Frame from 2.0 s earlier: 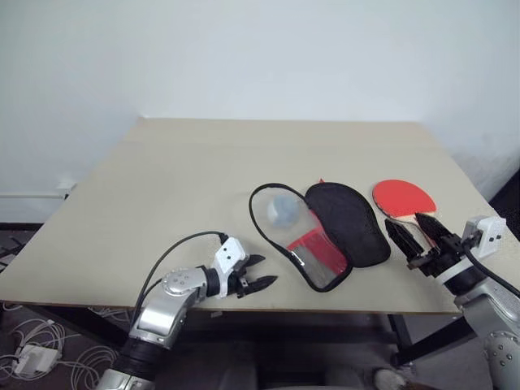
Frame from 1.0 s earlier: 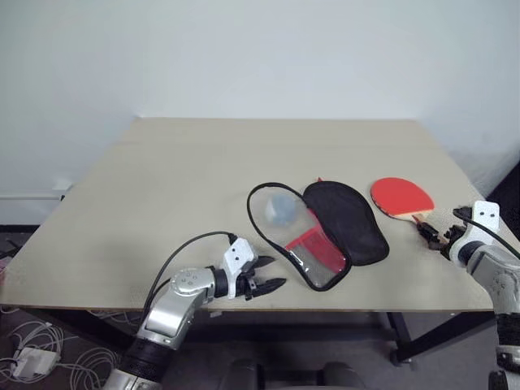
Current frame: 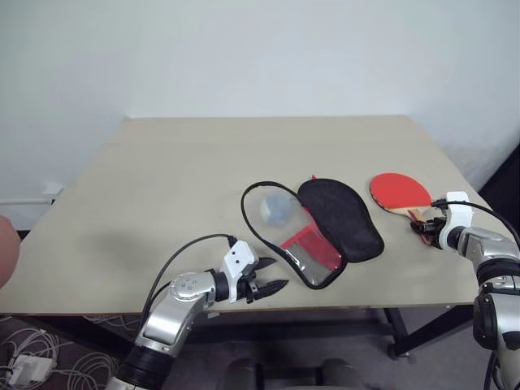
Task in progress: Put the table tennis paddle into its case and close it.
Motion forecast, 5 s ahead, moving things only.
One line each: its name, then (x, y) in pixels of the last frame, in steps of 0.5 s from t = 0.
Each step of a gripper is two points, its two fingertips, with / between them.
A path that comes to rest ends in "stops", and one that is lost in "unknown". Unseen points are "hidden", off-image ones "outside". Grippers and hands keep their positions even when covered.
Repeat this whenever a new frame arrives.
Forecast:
red table tennis paddle: (403, 200) (398, 190) (370, 188) (348, 202) (336, 210) stops
red and black paddle case: (313, 230) (313, 230) (314, 229) (317, 227) (319, 226) (331, 218) (344, 210) (343, 218) stops
left gripper: (289, 281)/(277, 260) (293, 278)/(281, 257) (296, 277)/(284, 256) (298, 277)/(287, 256) (305, 274)/(294, 253) (333, 255)/(320, 235) (360, 236)/(347, 217) (337, 234)/(325, 215) (303, 239)/(294, 220) (302, 239)/(293, 220) (307, 241)/(297, 221)
right gripper: (410, 224)/(420, 221) (407, 214)/(418, 211) (383, 214)/(394, 208) (364, 227)/(374, 218) (358, 229)/(370, 219) (383, 203)/(407, 196) (408, 176)/(444, 173) (380, 201)/(409, 195) (334, 240)/(356, 228) (327, 251)/(350, 240) (337, 248)/(354, 234)

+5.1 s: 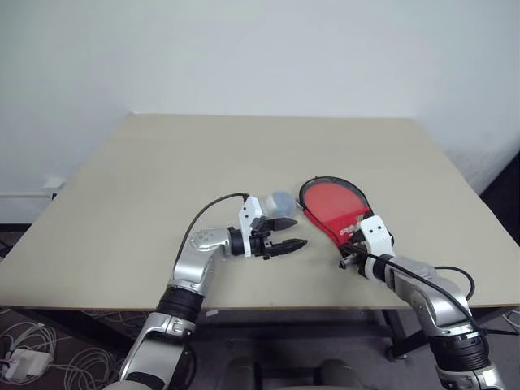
red table tennis paddle: (337, 211) (336, 213) (337, 213) (339, 212) (338, 213) (337, 214) (335, 219) (328, 229) (318, 234) (316, 237) (316, 237)
red and black paddle case: (341, 219) (340, 220) (342, 220) (344, 219) (343, 219) (341, 221) (339, 228) (332, 240) (322, 247) (319, 252) (320, 253)
blue and white plush zipper charm: (281, 206) (281, 206) (281, 206) (281, 206) (281, 206) (281, 206) (279, 208) (273, 212) (263, 214) (258, 216) (258, 217)
left gripper: (308, 241)/(298, 222) (307, 241)/(297, 222) (309, 244)/(299, 224) (310, 244)/(300, 224) (309, 243)/(299, 223) (308, 243)/(298, 223) (307, 244)/(298, 224) (308, 245)/(299, 225) (312, 248)/(303, 227) (312, 247)/(303, 227) (299, 246)/(291, 224)
right gripper: (339, 247)/(355, 233) (323, 259)/(346, 253) (322, 260)/(344, 253) (329, 258)/(348, 250) (335, 256)/(351, 246) (340, 252)/(351, 241) (337, 262)/(352, 244) (329, 278)/(352, 251) (315, 285)/(342, 254) (310, 277)/(335, 257) (321, 237)/(341, 231)

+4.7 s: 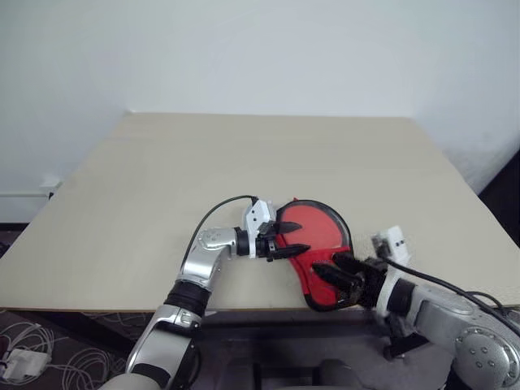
red table tennis paddle: (316, 237) (316, 237) (316, 237) (316, 237) (317, 238) (320, 240) (323, 241) (328, 241) (326, 241) (323, 239) (321, 238)
red and black paddle case: (320, 253) (320, 253) (320, 253) (321, 253) (323, 254) (325, 255) (327, 256) (332, 256) (331, 256) (328, 255) (327, 254)
blue and white plush zipper charm: (258, 216) (258, 217) (258, 218) (261, 226) (267, 218) (274, 199) (292, 184) (322, 185) (321, 205) (317, 212) (312, 210)
left gripper: (311, 247)/(302, 226) (290, 245)/(284, 223) (262, 191)/(249, 175) (263, 221)/(255, 207) (268, 219)/(261, 208) (275, 197)/(267, 189) (293, 182)/(286, 176) (326, 181)/(317, 173) (340, 185)/(329, 171) (324, 199)/(314, 185) (301, 228)/(296, 212)
right gripper: (312, 265)/(333, 255) (327, 219)/(346, 214) (294, 227)/(318, 220) (294, 227)/(318, 221) (295, 229)/(319, 221) (297, 231)/(319, 221) (300, 232)/(321, 221) (309, 233)/(329, 223) (321, 238)/(343, 229) (337, 236)/(362, 230) (346, 226)/(372, 221)

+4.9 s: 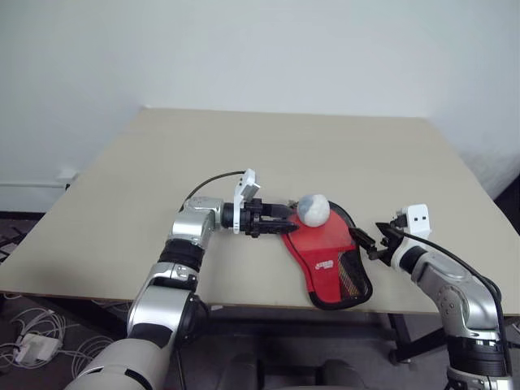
blue and white plush zipper charm: (313, 210) (311, 206) (309, 201) (305, 198) (301, 199) (296, 201) (292, 198) (308, 180) (351, 191) (398, 224) (405, 282)
left gripper: (300, 227)/(295, 210) (305, 234)/(299, 217) (311, 241)/(303, 223) (314, 246)/(305, 228) (313, 245)/(303, 227) (311, 245)/(301, 227) (309, 244)/(299, 226) (306, 243)/(296, 225) (307, 243)/(297, 225) (313, 243)/(303, 226) (318, 245)/(309, 227)
right gripper: (349, 227)/(375, 223) (335, 219)/(356, 215) (321, 211)/(337, 208) (312, 201)/(323, 198) (305, 198)/(317, 196) (299, 198)/(311, 196) (299, 196)/(308, 194) (314, 177)/(320, 172) (354, 191)/(361, 187) (407, 234)/(414, 226) (422, 293)/(431, 289)

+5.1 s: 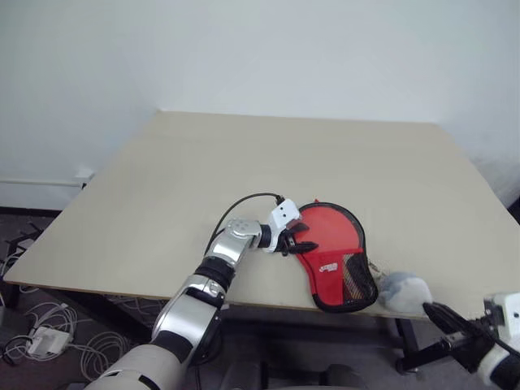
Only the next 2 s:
blue and white plush zipper charm: (405, 294) (414, 327) (415, 305) (407, 279) (404, 276)
right gripper: (422, 305)/(433, 302) (434, 338)/(444, 335) (433, 310)/(443, 307) (424, 275)/(446, 275) (427, 266)/(463, 270)

